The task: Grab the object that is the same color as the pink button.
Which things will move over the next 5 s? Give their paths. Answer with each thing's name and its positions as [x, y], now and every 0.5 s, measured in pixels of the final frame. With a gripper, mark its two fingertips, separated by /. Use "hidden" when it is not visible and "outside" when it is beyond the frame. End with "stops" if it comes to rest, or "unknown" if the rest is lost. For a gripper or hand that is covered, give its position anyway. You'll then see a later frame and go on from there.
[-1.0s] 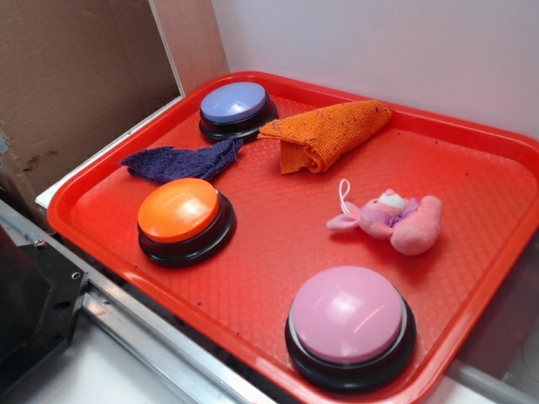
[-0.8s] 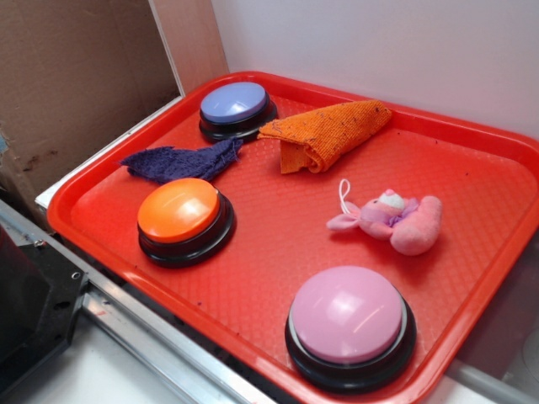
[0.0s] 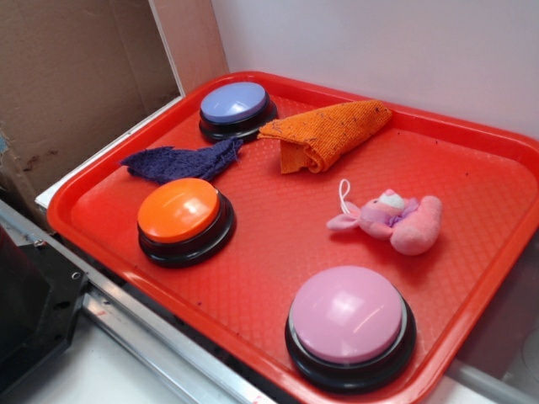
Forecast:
pink plush bunny: [396, 222] [396, 222] [396, 222] [397, 222] [399, 222] [401, 222] [400, 222] [399, 222] [398, 222] [394, 235] [366, 242]
robot's right gripper: outside outside [399, 37]/[392, 76] [448, 138]/[432, 189] [386, 194]/[371, 239] [368, 215]/[354, 256] [369, 157]/[360, 207] [376, 135]/[370, 185] [361, 157]/[350, 209] [415, 182]/[402, 230] [406, 224]/[393, 270]

